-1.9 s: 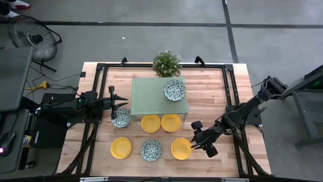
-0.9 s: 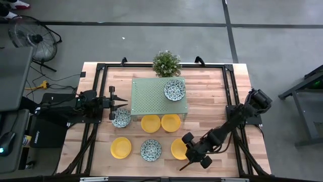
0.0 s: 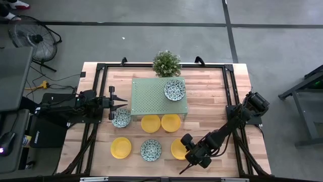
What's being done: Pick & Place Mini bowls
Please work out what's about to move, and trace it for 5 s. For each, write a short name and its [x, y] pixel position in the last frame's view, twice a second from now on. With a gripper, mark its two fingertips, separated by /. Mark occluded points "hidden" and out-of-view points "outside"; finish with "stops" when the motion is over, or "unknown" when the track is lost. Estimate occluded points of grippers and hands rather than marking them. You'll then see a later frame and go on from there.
yellow mini bowl: [181, 149] [181, 149] [183, 146] [179, 145] [173, 141] [169, 135] [167, 134] [168, 134] [168, 134] [166, 132] [164, 131]
robot's left gripper: [127, 101]/[127, 104] [128, 102]/[127, 104] [127, 102]/[127, 104] [127, 101]/[127, 104] [130, 104]/[129, 107] [141, 115]/[139, 117] [152, 125]/[150, 126] [157, 129]/[155, 130] stops
robot's right gripper: [191, 156]/[187, 152] [190, 156]/[187, 152] [189, 153]/[189, 152] [189, 153]/[189, 153] [181, 150]/[181, 150] [177, 144]/[177, 144] [176, 142]/[176, 142] [176, 143]/[176, 143] [177, 143]/[177, 143] [174, 139]/[174, 139] [171, 140]/[171, 140]

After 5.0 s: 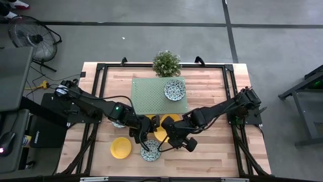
yellow mini bowl: [164, 131] [162, 131] [159, 131] [160, 129] [159, 117] [153, 102] [148, 91] stops
robot's left gripper: [157, 130]/[155, 131] [156, 132]/[154, 132] [153, 133]/[153, 133] [155, 132]/[155, 132] [152, 122]/[152, 122] [146, 105]/[146, 105] [143, 96]/[143, 96] [146, 98]/[146, 98] [146, 99]/[146, 99] [145, 99]/[145, 102] [149, 95]/[147, 101]
robot's right gripper: [171, 140]/[171, 140] [170, 139]/[170, 139] [169, 140]/[169, 140] [172, 142]/[169, 139] [192, 126]/[190, 119] [200, 135]/[198, 127] [199, 142]/[199, 135] [198, 140]/[198, 133] [197, 141]/[198, 134] stops

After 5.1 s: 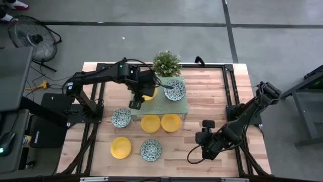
blue patterned mini bowl: [151, 150] [151, 150] [151, 150] [151, 150] [151, 150] [151, 150] [151, 150] [151, 150] [151, 150] [151, 149] [156, 144]
robot's left gripper: [146, 95]/[145, 101] [140, 96]/[138, 102] [135, 94]/[133, 101] [133, 107]/[131, 114] [133, 128]/[130, 135] [127, 129]/[125, 135] [125, 122]/[123, 129] stops
robot's right gripper: [199, 143]/[199, 136] [199, 143]/[199, 136] [200, 142]/[200, 135] [198, 144]/[197, 137] [194, 149]/[191, 142] [180, 156]/[176, 150] [169, 157]/[164, 152] [164, 154]/[159, 150] [162, 153]/[157, 150] [161, 153]/[160, 152] [162, 151]/[162, 150]

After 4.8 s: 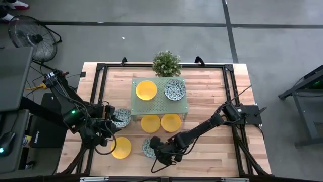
blue patterned mini bowl: [152, 148] [161, 138] [170, 129] [176, 103] [177, 86] [175, 87] stops
robot's right gripper: [161, 152]/[161, 152] [164, 151]/[164, 151] [175, 142]/[175, 142] [181, 112]/[181, 112] [181, 93]/[181, 93] [178, 96]/[178, 96] [177, 98]/[177, 96] [179, 99]/[178, 94] [179, 96]/[178, 91] [186, 115]/[184, 110] [182, 137]/[180, 132]

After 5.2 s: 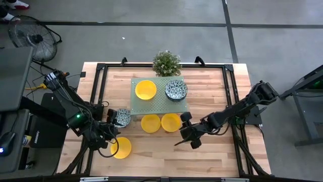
yellow mini bowl: [171, 122] [171, 122] [171, 122] [171, 122] [172, 123] [173, 126] [172, 126] [165, 118] [158, 109] [151, 93] [156, 112]
robot's left gripper: [123, 126]/[121, 132] [125, 128]/[122, 134] [125, 128]/[122, 134] [125, 128]/[122, 134] [125, 128]/[122, 134] [124, 128]/[122, 134] [124, 129]/[122, 135] [124, 129]/[122, 135] [124, 129]/[122, 135] [125, 127]/[123, 134] [128, 123]/[127, 129]
robot's right gripper: [181, 135]/[179, 130] [178, 132]/[177, 127] [176, 134]/[174, 130] [176, 134]/[174, 130] [176, 132]/[174, 129] [176, 132]/[175, 129] [176, 139]/[176, 139] [173, 139]/[173, 139] [164, 122]/[164, 122] [155, 105]/[155, 105] [163, 122]/[163, 122]

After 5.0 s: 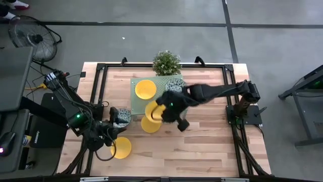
yellow mini bowl: [156, 112] [164, 143] [161, 142] [158, 142] [157, 140] [156, 139] [154, 132] [148, 114] [143, 95] [144, 86] hidden
robot's left gripper: [128, 123]/[127, 129] [142, 133]/[139, 139] [151, 141]/[146, 145] [151, 142]/[146, 145] [152, 142]/[150, 143] [150, 144]/[150, 144] [150, 139]/[150, 139] [139, 122]/[139, 122] [137, 100]/[137, 100] [139, 93]/[139, 93] [141, 94]/[141, 94]
robot's right gripper: [163, 122]/[163, 122] [173, 151]/[173, 151] [172, 154]/[172, 154] [167, 151]/[167, 151] [166, 152]/[166, 152] [166, 152]/[165, 151] [177, 132]/[174, 125] [187, 130]/[185, 123] [192, 138]/[192, 132] [197, 143]/[198, 137] [195, 145]/[195, 139]

